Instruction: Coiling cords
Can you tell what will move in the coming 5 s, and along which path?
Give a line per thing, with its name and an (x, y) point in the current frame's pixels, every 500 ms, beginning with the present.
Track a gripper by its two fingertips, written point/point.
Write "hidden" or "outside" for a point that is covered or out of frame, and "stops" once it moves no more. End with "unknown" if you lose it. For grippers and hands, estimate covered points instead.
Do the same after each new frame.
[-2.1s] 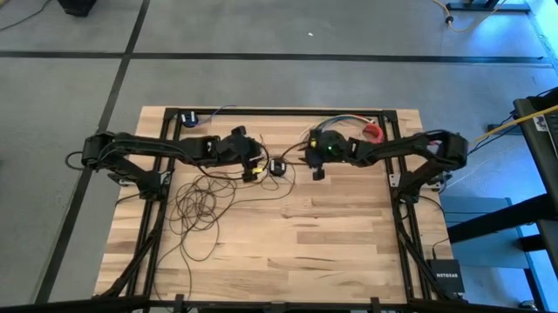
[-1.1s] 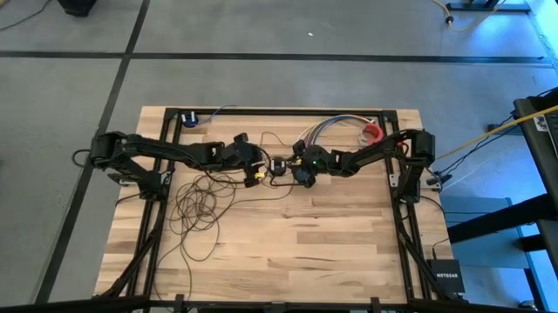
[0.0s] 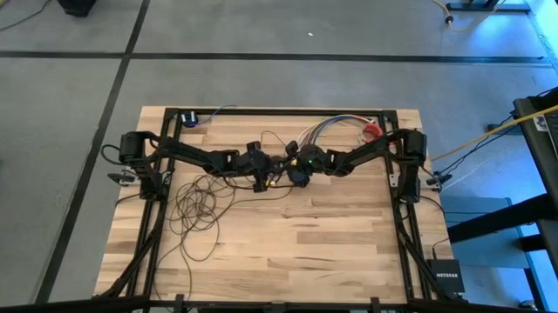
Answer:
black power adapter: (277, 167) (277, 163) (282, 157) (289, 157) (288, 156) (286, 156) (285, 156) (283, 156) (281, 156) (280, 154) (278, 147)
robot's left gripper: (271, 161)/(272, 170) (271, 159)/(272, 168) (269, 143)/(272, 153) (272, 142)/(274, 151) (279, 146)/(280, 155) (264, 145)/(265, 155) (266, 146)/(267, 155) (275, 147)/(276, 156) (279, 148)/(280, 156) (280, 151)/(280, 152) (274, 143)/(274, 143)
robot's right gripper: (281, 167)/(279, 162) (282, 159)/(282, 158) (290, 153)/(290, 153) (300, 150)/(300, 150) (293, 153)/(293, 153) (291, 153)/(291, 153) (291, 153)/(291, 152) (288, 153)/(288, 153) (286, 155)/(286, 154) (286, 154)/(286, 152) (309, 145)/(311, 136)

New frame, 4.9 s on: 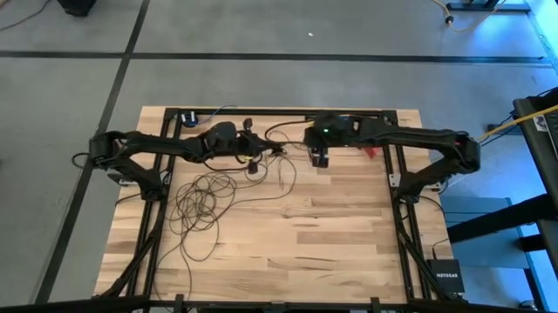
black power adapter: (277, 150) (281, 135) (281, 136) (279, 132) (267, 111) (250, 93) (255, 99) (261, 106) stops
robot's left gripper: (275, 145)/(275, 146) (276, 130)/(276, 130) (276, 131)/(277, 131) (277, 132)/(277, 132) (253, 102)/(253, 103) (235, 84)/(235, 84) (242, 90)/(242, 91) (253, 103)/(253, 103) stops
robot's right gripper: (306, 145)/(307, 136) (299, 148)/(301, 139) (293, 155)/(294, 147) (288, 151)/(288, 149) (296, 153)/(296, 153) (297, 155)/(297, 154) (293, 153)/(294, 147) (286, 145)/(286, 137) (273, 143)/(271, 141) (264, 133)/(261, 131) (264, 136)/(263, 134)

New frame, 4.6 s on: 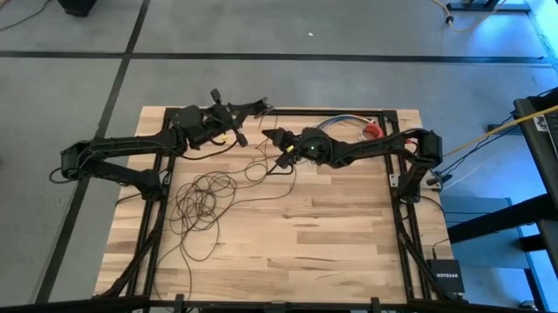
black power adapter: (261, 108) (261, 109) (261, 109) (266, 125) (272, 143) (272, 143) (271, 142) (270, 140) (269, 138) (271, 129) (269, 120)
robot's left gripper: (255, 105)/(255, 105) (255, 105)/(255, 105) (255, 106)/(256, 107) (264, 135)/(265, 136) (269, 138)/(269, 139) (269, 138)/(269, 139) (269, 138)/(269, 139) (269, 138)/(269, 138) (268, 133)/(269, 140) (267, 128)/(268, 139) (287, 134)/(288, 145)
robot's right gripper: (264, 134)/(262, 133) (264, 136)/(263, 134) (271, 151)/(270, 144) (294, 139)/(295, 130) (281, 140)/(281, 130) (278, 138)/(279, 128) (275, 140)/(275, 130) (275, 135)/(275, 135) (275, 132)/(275, 132) (277, 123)/(277, 123) (274, 116)/(274, 115)

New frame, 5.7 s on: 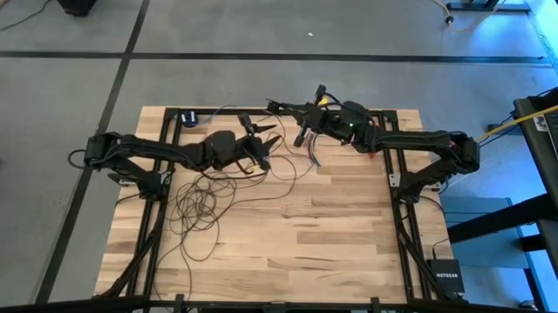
black power adapter: (274, 108) (274, 109) (274, 109) (273, 110) (273, 111) (271, 113) (269, 116) (278, 117) (291, 124) (293, 125) (286, 111)
robot's left gripper: (277, 126)/(280, 136) (256, 124)/(260, 133) (273, 151)/(273, 161) (273, 151)/(273, 153) (284, 145)/(284, 145) (286, 146)/(286, 147) (299, 135)/(299, 135) (287, 136)/(287, 136) (270, 125)/(270, 125) (264, 116)/(264, 117) (282, 129)/(282, 129)
robot's right gripper: (282, 104)/(282, 104) (281, 105)/(282, 105) (281, 105)/(282, 105) (281, 105)/(282, 105) (280, 109)/(280, 109) (279, 109)/(279, 109) (278, 114)/(278, 113) (285, 111)/(285, 111) (299, 122)/(299, 122) (301, 124)/(301, 123) (291, 107)/(291, 107)

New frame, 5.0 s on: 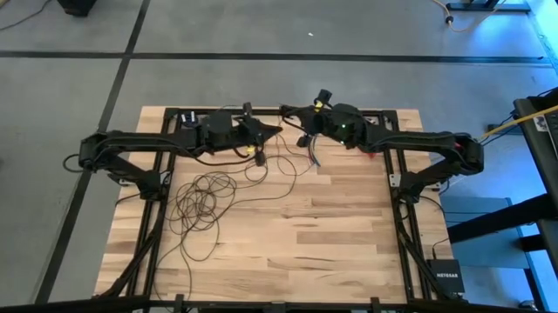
black power adapter: (286, 111) (278, 111) (282, 110) (286, 108) (287, 108) (287, 108) (287, 108) (287, 109) (288, 115) (289, 123) (289, 126)
robot's left gripper: (282, 129)/(282, 129) (295, 133)/(295, 133) (287, 125)/(287, 125) (285, 125)/(285, 126) (284, 129)/(285, 135) (279, 137)/(279, 143) (278, 141)/(279, 145) (277, 143)/(277, 143) (270, 126)/(270, 126) (257, 115)/(257, 115) (248, 104)/(248, 104)
robot's right gripper: (291, 107)/(291, 107) (285, 107)/(285, 107) (288, 105)/(289, 105) (294, 106)/(294, 105) (294, 105)/(294, 105) (294, 105)/(294, 105) (294, 105)/(294, 105) (294, 104)/(295, 104) (291, 113)/(291, 113) (294, 120)/(295, 120) (296, 123)/(296, 123)

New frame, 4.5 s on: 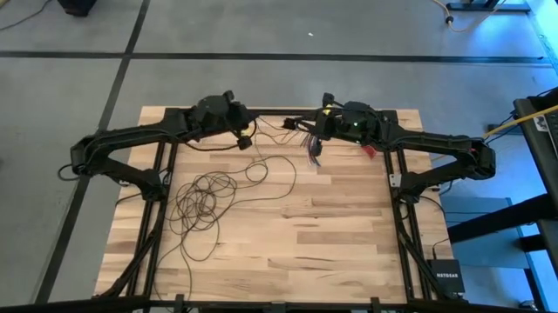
black power adapter: (289, 123) (289, 126) (290, 115) (285, 108) (284, 107) (284, 107) (285, 106) (289, 109) (288, 113) (284, 118) (281, 118)
robot's left gripper: (257, 115)/(257, 115) (248, 104)/(248, 104) (265, 120)/(265, 120) (286, 129)/(286, 129) (294, 130)/(294, 130) (280, 122)/(280, 122) (280, 128)/(280, 128) (278, 126)/(278, 126) (260, 97)/(260, 97) (268, 109)/(268, 109) (259, 96)/(259, 96)
robot's right gripper: (294, 120)/(295, 120) (296, 123)/(296, 123) (296, 111)/(297, 111) (291, 106)/(291, 105) (286, 105)/(286, 105) (289, 106)/(289, 106) (293, 103)/(293, 103) (297, 104)/(297, 104) (296, 116)/(296, 116) (290, 112)/(290, 112) (289, 119)/(289, 118)

